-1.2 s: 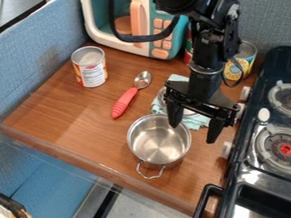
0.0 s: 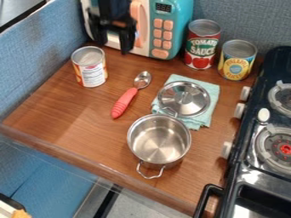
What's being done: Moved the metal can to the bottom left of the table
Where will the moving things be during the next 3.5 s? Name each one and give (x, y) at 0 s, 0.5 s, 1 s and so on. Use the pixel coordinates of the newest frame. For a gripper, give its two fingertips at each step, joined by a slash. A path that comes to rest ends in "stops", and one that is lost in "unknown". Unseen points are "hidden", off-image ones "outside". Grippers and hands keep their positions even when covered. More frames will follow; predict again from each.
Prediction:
short metal can with orange and white label: (90, 67) (90, 67) (89, 69) (86, 85) (80, 102) (78, 106) (76, 109) (75, 112)
black robot gripper: (101, 46)/(124, 54) (98, 40)/(120, 48) (93, 56)/(113, 65) (86, 81)/(108, 90) (80, 96)/(102, 105) (81, 84)/(105, 94) (83, 72)/(107, 82) (84, 63)/(109, 73)

